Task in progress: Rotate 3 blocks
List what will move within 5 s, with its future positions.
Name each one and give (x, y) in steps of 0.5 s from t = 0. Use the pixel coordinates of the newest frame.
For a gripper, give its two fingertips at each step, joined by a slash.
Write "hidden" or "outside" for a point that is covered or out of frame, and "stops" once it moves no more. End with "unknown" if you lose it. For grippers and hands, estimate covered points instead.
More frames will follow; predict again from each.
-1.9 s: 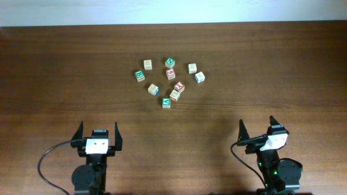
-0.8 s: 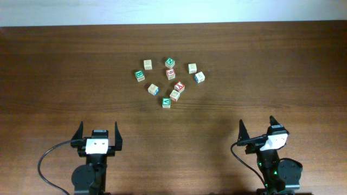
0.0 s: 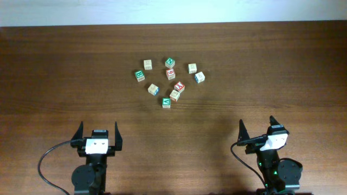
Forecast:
wooden block with blue side and red Q: (200, 77) (200, 77) (200, 77) (200, 77) (200, 78) (205, 82) (210, 92) (211, 104) (213, 117) stops
robot's left gripper: (84, 122)/(115, 123) (82, 118)/(114, 119) (92, 69)/(121, 74) (99, 57)/(127, 61) (99, 57)/(127, 61) (98, 50)/(126, 55) stops
robot's right gripper: (242, 121)/(269, 117) (245, 118)/(274, 114) (235, 77)/(261, 71) (186, 58)/(206, 54) (193, 77)/(205, 74) (203, 83)/(206, 83) (202, 94)/(206, 93) (210, 111)/(214, 111) (209, 122)/(220, 122) (187, 62)/(200, 61) (184, 63)/(195, 62)

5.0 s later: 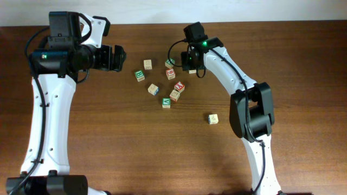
cream wooden block: (192, 68) (192, 69) (194, 72) (198, 88) (198, 103) (198, 118) (199, 121) stops
green V block: (166, 103) (166, 103) (166, 103) (166, 103) (166, 103) (166, 103) (166, 103) (167, 104) (167, 105) (171, 110) (184, 119)
robot's right gripper: (184, 63)/(195, 62) (190, 66)/(194, 65) (191, 68)/(195, 68) (198, 87)/(202, 87) (195, 109)/(198, 108) (196, 115)/(199, 115) (187, 107)/(197, 105) (158, 100)/(167, 100) (162, 98)/(174, 97) (164, 103)/(171, 102) (185, 114)/(192, 113)

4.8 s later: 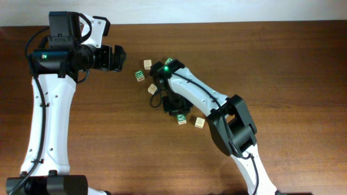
green V block: (182, 119) (189, 120) stops
robot's right gripper: (177, 115)/(183, 114) (189, 119)/(200, 117) (225, 69)/(238, 68) (207, 127)/(207, 127) (204, 131)/(204, 131) (203, 127)/(203, 127) (202, 125)/(203, 125) (219, 110)/(219, 110) (221, 118)/(221, 118) (219, 118)/(219, 118) (217, 118)/(217, 118)

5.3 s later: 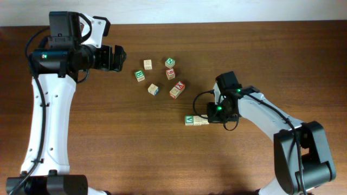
wooden block with blue side and red Q: (205, 120) (199, 120) stops
cream wooden block: (197, 120) (191, 121) stops
green V block: (189, 120) (183, 121) stops
robot's left gripper: (97, 51)/(125, 55) (97, 54)/(126, 57) (102, 63)/(129, 62) (102, 63)/(129, 62) (102, 62)/(128, 61) (142, 83)/(142, 83) (164, 114)/(164, 114) (171, 118)/(171, 118) (174, 120)/(174, 120) stops
robot's right gripper: (211, 118)/(211, 118) (204, 121)/(204, 121) (192, 110)/(193, 110) (194, 113)/(194, 113) (199, 100)/(199, 100) (227, 98)/(228, 98) (213, 112)/(214, 112) (210, 115)/(210, 115) (206, 118)/(206, 118) (202, 120)/(202, 120) (205, 119)/(205, 119)

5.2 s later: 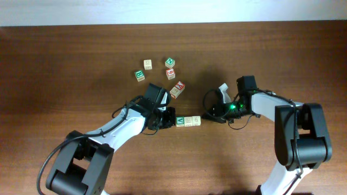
wooden block with blue side and red Q: (196, 121) (195, 121) (195, 121) (191, 120) (183, 117) (176, 114) stops
cream wooden block: (188, 121) (187, 121) (187, 121) (183, 121) (177, 120) (173, 118) (173, 117) (175, 117) stops
green V block: (180, 122) (179, 122) (179, 122) (175, 122) (171, 121) (170, 121) (171, 121) (173, 122) stops
robot's left gripper: (174, 121)/(174, 121) (174, 121)/(174, 121) (174, 121)/(174, 121) (171, 120)/(171, 120) (165, 121)/(165, 121) (161, 120)/(161, 120) (164, 122)/(164, 122) (169, 122)/(169, 122) stops
robot's right gripper: (203, 116)/(203, 116) (200, 119)/(200, 119) (200, 120)/(200, 120) (196, 121)/(196, 121) (187, 115)/(187, 115) (182, 114)/(183, 114) (167, 113)/(167, 113) (170, 107)/(170, 107) (185, 108)/(185, 108) (181, 112)/(181, 112) (183, 113)/(183, 113)

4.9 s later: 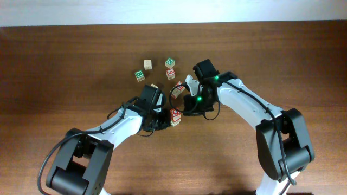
robot's left gripper: (169, 122)/(169, 122) (169, 122)/(169, 122) (169, 122)/(169, 122) (123, 88)/(130, 87) (99, 88)/(130, 85) (99, 88)/(130, 85) (99, 88)/(130, 85) (99, 88)/(130, 85) (91, 82)/(124, 85) (84, 119)/(115, 121) (85, 122)/(116, 123)
robot's right gripper: (184, 114)/(184, 114) (181, 115)/(181, 115) (179, 113)/(179, 113) (213, 79)/(216, 78) (259, 128)/(293, 122) (272, 111)/(309, 110) (245, 120)/(273, 117) stops

